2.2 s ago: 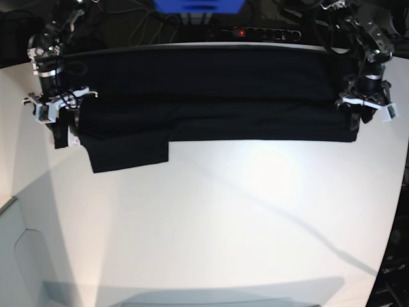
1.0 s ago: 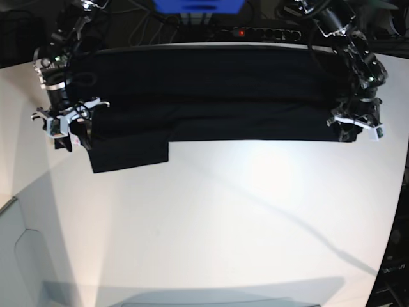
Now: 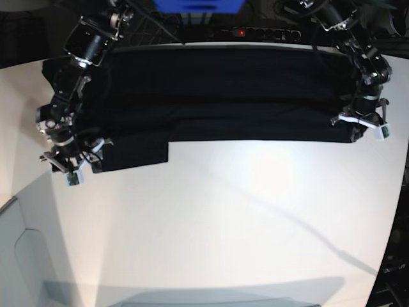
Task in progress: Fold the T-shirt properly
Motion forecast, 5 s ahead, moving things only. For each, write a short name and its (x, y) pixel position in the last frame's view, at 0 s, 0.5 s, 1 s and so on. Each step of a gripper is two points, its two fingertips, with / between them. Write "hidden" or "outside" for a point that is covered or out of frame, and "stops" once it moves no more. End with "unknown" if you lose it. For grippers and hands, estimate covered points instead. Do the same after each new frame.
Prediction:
robot's left gripper: (354, 138)/(353, 138) (355, 137)/(354, 137) (354, 134)/(353, 135) (356, 137)/(355, 137) (359, 137)/(358, 137) (357, 131)/(356, 131) (358, 131)/(357, 131) (358, 134)/(357, 134) (358, 133)/(357, 133) (357, 129)/(356, 130) (357, 130)/(356, 130)
robot's right gripper: (98, 174)/(78, 178) (107, 170)/(89, 174) (98, 172)/(97, 172) (78, 189)/(76, 190) (76, 138)/(74, 138) (59, 86)/(57, 86) (63, 70)/(61, 70) (76, 59)/(75, 59) (66, 59)/(64, 60) stops

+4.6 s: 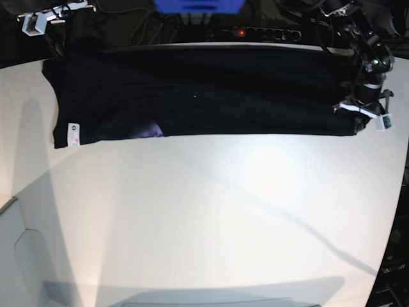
robot's left gripper: (357, 130)/(356, 130) (356, 126)/(355, 127) (355, 119)/(354, 119) (354, 117)/(353, 117) stops
robot's right gripper: (64, 53)/(62, 54) (62, 76)/(60, 76) (61, 120)/(59, 120) (74, 115)/(64, 116) (69, 99)/(50, 101) (87, 81)/(69, 83) (79, 82)/(78, 82) (76, 81)/(75, 82) (84, 78)/(68, 80) (93, 74)/(75, 76) (81, 78)/(79, 78)

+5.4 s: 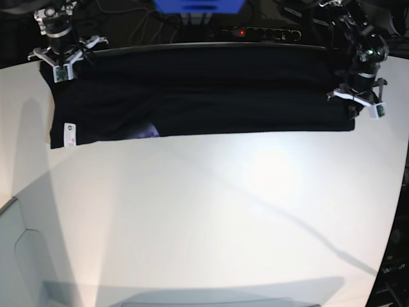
robot's right gripper: (77, 76)/(75, 77) (80, 78)/(78, 78) (78, 82)/(77, 83) (75, 77)/(74, 77) (75, 74)/(73, 75) (84, 79)/(68, 82) (88, 76)/(72, 79) (73, 81)/(73, 81) (76, 57)/(75, 58) (72, 63)/(71, 63) (71, 76)/(70, 76)

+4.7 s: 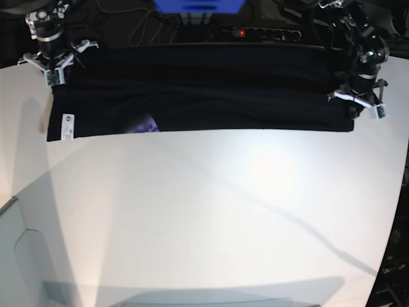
robot's left gripper: (351, 117)/(350, 118) (351, 116)/(350, 116) (351, 116)/(350, 116) (351, 116)/(350, 116) (351, 116)/(350, 116) (350, 114)/(349, 114) (353, 108)/(352, 108) (355, 97)/(354, 97) (365, 95)/(345, 101) (368, 95)/(346, 101) (362, 87)/(342, 94)
robot's right gripper: (66, 81)/(65, 81) (72, 69)/(64, 71) (57, 83)/(41, 84) (99, 94)/(83, 99) (115, 103)/(99, 109) (108, 103)/(107, 104) (105, 130)/(104, 130) (111, 117)/(110, 117) (95, 123)/(84, 126) (102, 98)/(91, 101) (104, 93)/(93, 95)

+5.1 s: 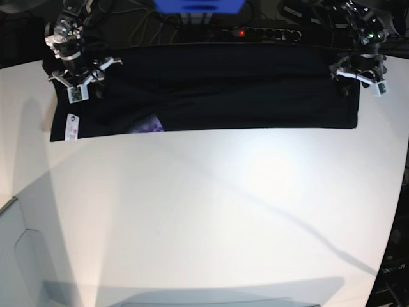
black T-shirt: (200, 88) (202, 92) (208, 101) (193, 107) (171, 107) (162, 107) (160, 107) stops
robot's left gripper: (362, 87)/(341, 94) (352, 90)/(349, 91) (362, 113)/(360, 114) (327, 126)/(324, 126) (215, 117)/(212, 115) (177, 107)/(175, 106) (181, 120)/(162, 108) (215, 139)/(178, 117) (226, 120)/(193, 100) (303, 151)/(272, 145) (204, 113)/(175, 83)
robot's right gripper: (104, 93)/(93, 96) (104, 99)/(93, 102) (109, 111)/(98, 113) (112, 111)/(101, 113) (112, 111)/(102, 113) (112, 111)/(102, 112) (112, 111)/(101, 112) (102, 120)/(85, 124) (71, 124)/(53, 124) (60, 113)/(44, 111) (63, 112)/(47, 109)

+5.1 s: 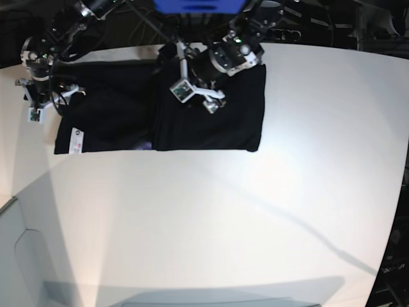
black T-shirt: (158, 106) (158, 106) (158, 106) (158, 106) (159, 106) (162, 107) (161, 107) (157, 107) (166, 109) (181, 110) (209, 115)
robot's left gripper: (185, 104)/(159, 72) (229, 141)/(192, 115) (364, 126)/(332, 131) (370, 120)/(340, 127) (368, 117)/(339, 125) (369, 117)/(340, 124) (365, 107)/(338, 116) (344, 106)/(317, 113) (293, 120)/(293, 120) (270, 118)/(270, 118) (266, 124)/(266, 124)
robot's right gripper: (63, 112)/(47, 109) (62, 113)/(46, 111) (74, 122)/(58, 121) (80, 122)/(61, 121) (77, 124)/(58, 122) (81, 125)/(63, 123) (78, 124)/(75, 124) (73, 129)/(70, 129) (102, 137)/(98, 138) (146, 134)/(143, 136) (215, 132)/(213, 135)

